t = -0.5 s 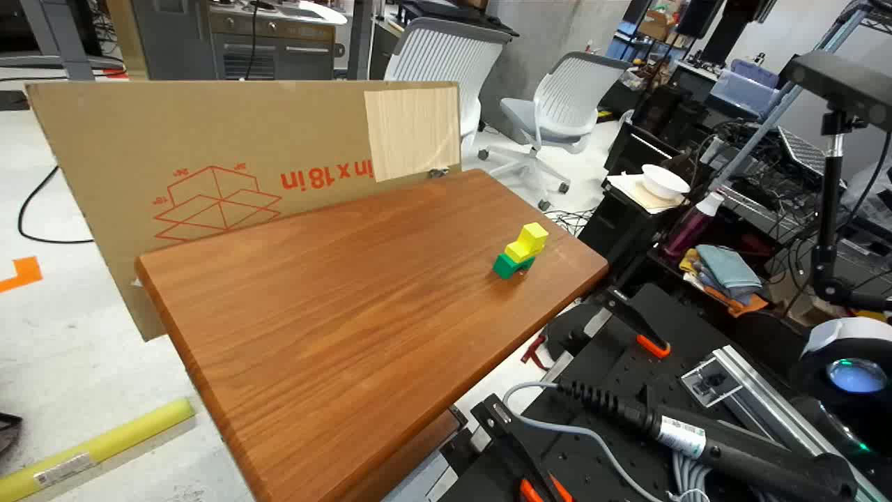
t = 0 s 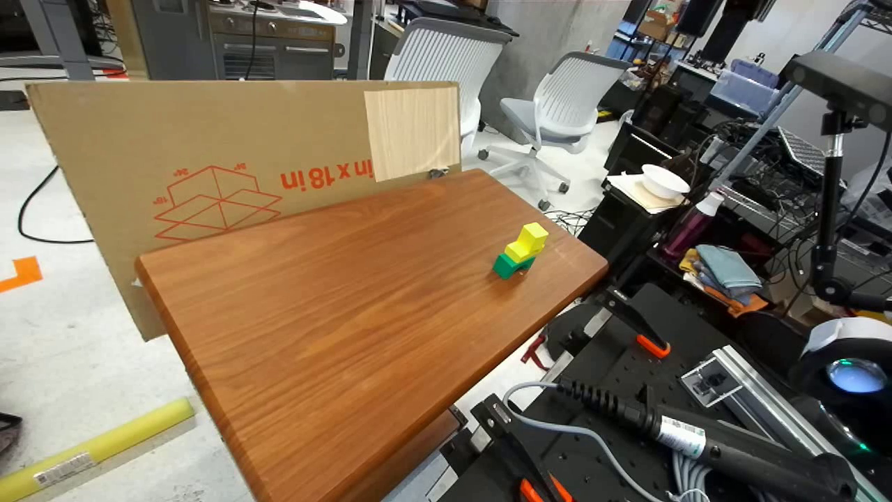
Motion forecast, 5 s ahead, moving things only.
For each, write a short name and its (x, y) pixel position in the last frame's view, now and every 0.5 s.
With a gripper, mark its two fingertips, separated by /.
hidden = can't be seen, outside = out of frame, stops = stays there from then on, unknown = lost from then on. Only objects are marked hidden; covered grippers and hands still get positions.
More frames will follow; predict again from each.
gripper: (713, 60)/(692, 37) (710, 62)/(690, 39) (636, 108)/(603, 100) (572, 168)/(532, 171) (558, 188)/(517, 191) (550, 216)/(510, 222) (546, 222)/(506, 229) (545, 226)/(506, 236) (542, 236)/(512, 247) (531, 240)/(517, 246) (528, 241)/(514, 247)

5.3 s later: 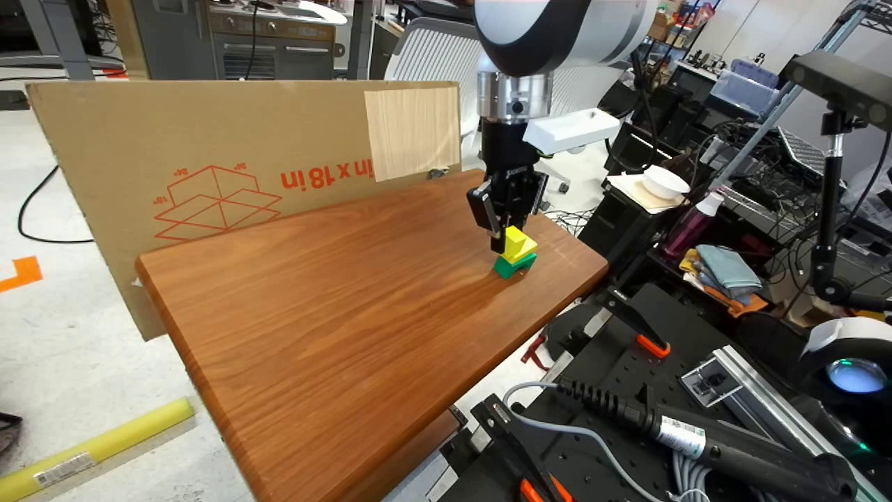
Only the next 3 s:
yellow cube block: (513, 241) (487, 241) (440, 244) (418, 245) stops
gripper: (514, 243)/(501, 250) (489, 242)/(475, 252) (436, 248)/(421, 258) (420, 235)/(397, 252) (422, 199)/(385, 224) (473, 141)/(440, 160) (536, 142)/(509, 159)

